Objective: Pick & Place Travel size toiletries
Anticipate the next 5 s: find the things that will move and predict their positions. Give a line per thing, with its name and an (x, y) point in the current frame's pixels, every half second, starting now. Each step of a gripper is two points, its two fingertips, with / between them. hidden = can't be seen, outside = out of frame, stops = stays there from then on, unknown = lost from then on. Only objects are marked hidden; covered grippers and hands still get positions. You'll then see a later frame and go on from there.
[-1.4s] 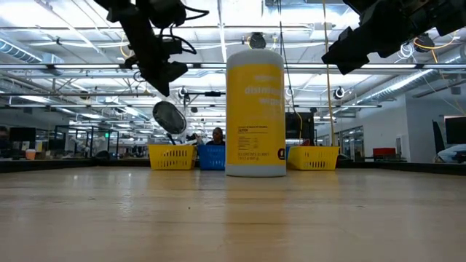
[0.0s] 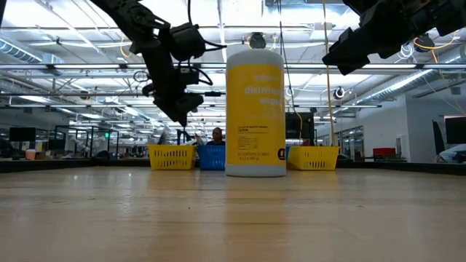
robot's left gripper: (177, 122)/(184, 125) (186, 105)/(195, 109) (185, 82)/(191, 81) (143, 84)/(141, 78) (125, 84)/(119, 73) (123, 85)/(114, 71) (126, 79)/(121, 64) stops
robot's right gripper: (334, 54)/(327, 60) (328, 56)/(321, 62) (332, 57)/(327, 61) (352, 68)/(347, 72) (381, 48)/(372, 54) (406, 32)/(392, 40) (394, 57)/(383, 64) stops

